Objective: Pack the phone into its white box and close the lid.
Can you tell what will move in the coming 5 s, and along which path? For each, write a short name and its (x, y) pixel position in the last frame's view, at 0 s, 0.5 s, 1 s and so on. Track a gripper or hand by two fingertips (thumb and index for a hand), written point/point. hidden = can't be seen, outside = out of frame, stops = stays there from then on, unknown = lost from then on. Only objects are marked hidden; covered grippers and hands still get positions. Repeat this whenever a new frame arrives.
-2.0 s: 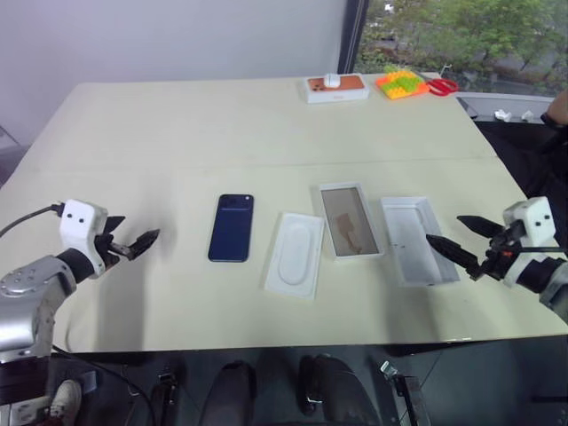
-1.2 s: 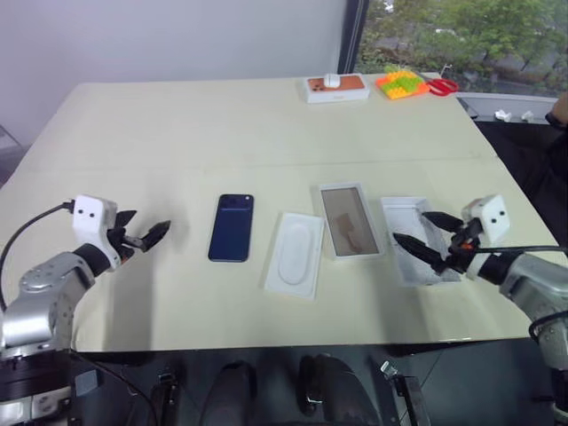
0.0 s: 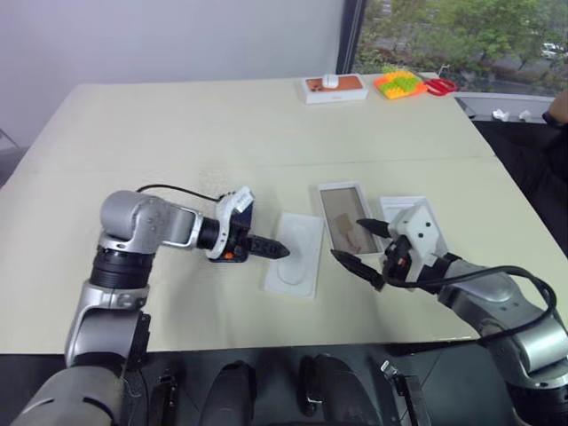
white insert tray: (296, 255) (296, 255) (302, 236) (306, 213) (351, 215) (355, 211) (357, 217) (356, 220) (353, 219) (349, 219) (353, 219)
left gripper: (290, 253)/(280, 251) (300, 256)/(289, 256) (293, 238)/(290, 238) (289, 215)/(288, 216) (333, 215)/(331, 216) (338, 210)/(337, 212) (350, 206)/(335, 218) (332, 203)/(308, 210) (288, 206)/(268, 189) (268, 244)/(262, 209) (265, 264)/(259, 228)
right gripper: (330, 250)/(356, 221) (333, 250)/(359, 221) (346, 249)/(373, 220) (363, 248)/(391, 218) (370, 252)/(399, 224) (372, 254)/(402, 225) (372, 255)/(402, 227) (369, 245)/(391, 224) (365, 225)/(372, 217) (345, 214)/(347, 211) (340, 213)/(342, 210)

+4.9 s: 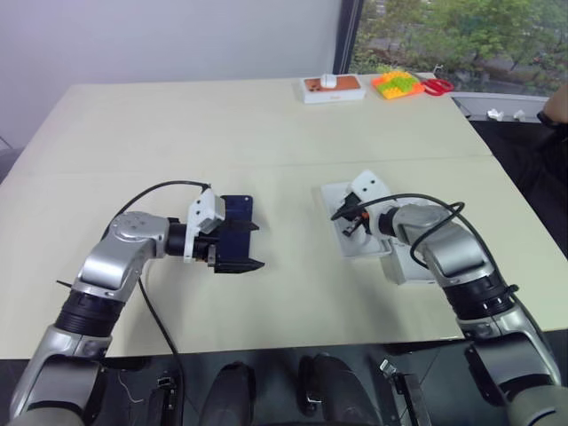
dark blue phone: (232, 228) (232, 228) (232, 228) (232, 228) (232, 228) (229, 230) (230, 230) (224, 231) (220, 231) (221, 231) (224, 225)
black smartphone: (464, 107) (464, 107) (464, 107) (464, 107) (464, 107) (464, 107) (461, 107) (456, 105) (525, 64) hidden hidden
left gripper: (264, 264)/(260, 228) (265, 261)/(257, 225) (251, 245)/(238, 211) (228, 232)/(211, 208) (216, 229)/(209, 226) (223, 228)/(214, 233) (228, 232)/(217, 236) (239, 231)/(224, 241) (235, 227)/(218, 240) (225, 235)/(219, 239) (222, 230)/(218, 233)
right gripper: (339, 210)/(341, 208) (345, 224)/(347, 221) (345, 229)/(347, 226) (320, 225)/(322, 222) (275, 239)/(277, 237) (247, 238)/(249, 236) (242, 236)/(244, 234) (237, 240)/(238, 237) (235, 243)/(237, 240) (239, 245)/(241, 243) (266, 236)/(267, 233)
person's hand: outside outside outside outside outside outside (459, 110)/(454, 102) (458, 113)/(455, 99) (520, 82)/(514, 68) outside outside

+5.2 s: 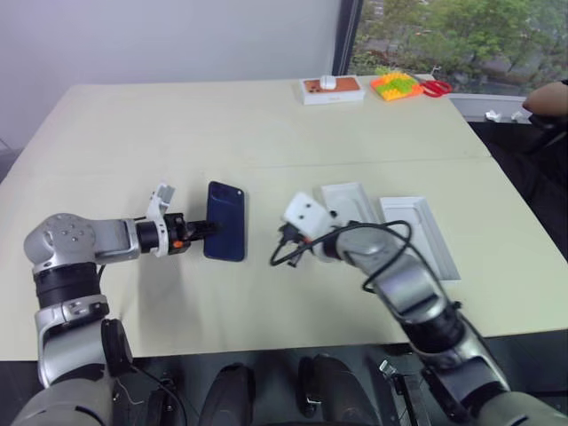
dark blue phone: (225, 222) (263, 201) (281, 208) (280, 210) (268, 203) (273, 206) (289, 216) (298, 225) (305, 233) stops
white insert tray: (354, 219) (354, 219) (354, 219) (356, 221) (330, 244) (310, 250) (311, 242) (315, 242) stops
white box base: (354, 221) (354, 221) (354, 221) (356, 223) (330, 244) (310, 250) (311, 242) (315, 243) stops
left gripper: (221, 227)/(217, 230) (264, 208)/(259, 212) (281, 215)/(277, 218) (279, 216)/(275, 218) (268, 209)/(264, 211) (271, 205)/(267, 209) (279, 204)/(275, 210) (258, 205)/(254, 208) (248, 205)/(245, 207) (281, 206)/(279, 208) (299, 212)/(297, 215)
right gripper: (279, 231)/(280, 228) (345, 249)/(350, 241) (357, 274)/(364, 245) (359, 269)/(362, 254) (334, 286)/(335, 280) (316, 296)/(316, 280) (313, 288)/(315, 261) (323, 279)/(326, 254) (330, 270)/(335, 246) stops

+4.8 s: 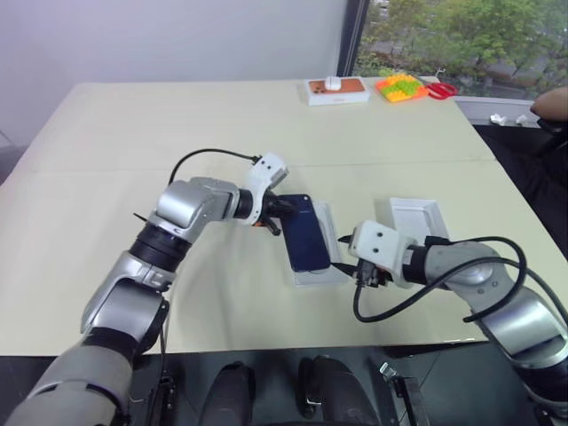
dark blue phone: (304, 233) (308, 234) (308, 234) (306, 234) (312, 237) (317, 240) stops
left gripper: (297, 208)/(296, 210) (302, 218)/(300, 221) (307, 225)/(305, 226) (262, 193)/(261, 193) (274, 204)/(273, 203) (286, 215)/(285, 213) (288, 218)/(287, 216) (263, 200)/(262, 199) (258, 218)/(257, 216) (263, 221)/(262, 219) (267, 221)/(266, 219)
right gripper: (331, 263)/(337, 239) (329, 271)/(335, 248) (328, 274)/(335, 252) (331, 237)/(334, 233) (327, 236)/(329, 233) (322, 236)/(324, 233) (327, 230)/(328, 228) (327, 232)/(329, 229) (299, 240)/(301, 237) stops

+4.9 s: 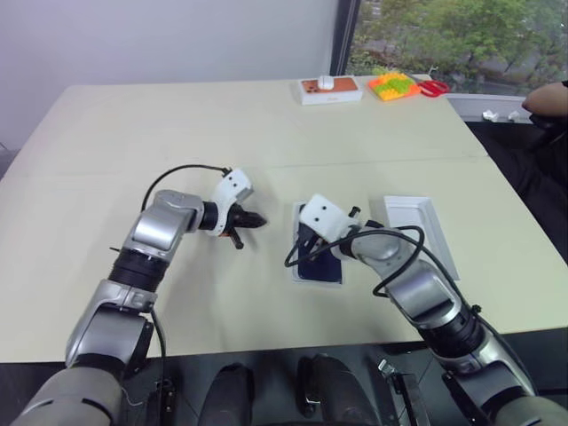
left gripper: (267, 223)/(266, 221) (268, 212)/(267, 210) (266, 211)/(265, 210) (266, 214)/(265, 212) (267, 214)/(266, 212) (269, 213)/(268, 212) (267, 219)/(266, 217) (266, 219)/(266, 217) (266, 219)/(265, 217) (264, 217)/(263, 216) (270, 223)/(269, 222)
right gripper: (299, 241)/(301, 239) (295, 234)/(297, 231) (293, 232)/(294, 229) (295, 234)/(297, 231) (297, 234)/(299, 231) (309, 245)/(311, 243) (316, 262)/(318, 259) (312, 252)/(314, 249) (308, 242)/(310, 239) (325, 233)/(327, 231) (329, 249)/(331, 246)

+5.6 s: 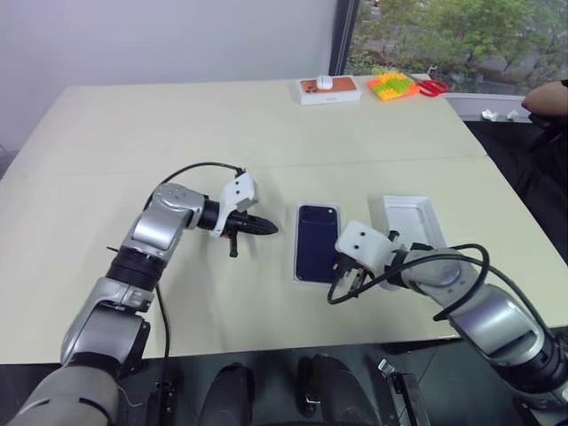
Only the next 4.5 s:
left gripper: (278, 231)/(277, 229) (265, 218)/(264, 216) (271, 239)/(268, 219) (277, 241)/(275, 235) (291, 256)/(290, 255) (300, 265)/(299, 263) (288, 258)/(288, 257) (275, 245)/(274, 243) (272, 248)/(271, 247) (275, 254)/(274, 252)
right gripper: (334, 268)/(335, 265) (350, 236)/(352, 234) (357, 239)/(359, 237) (357, 243)/(359, 240) (350, 262)/(352, 259) (348, 270)/(349, 267) (366, 244)/(368, 241) (377, 235)/(380, 234) (378, 242)/(384, 244) (382, 241)/(388, 244)

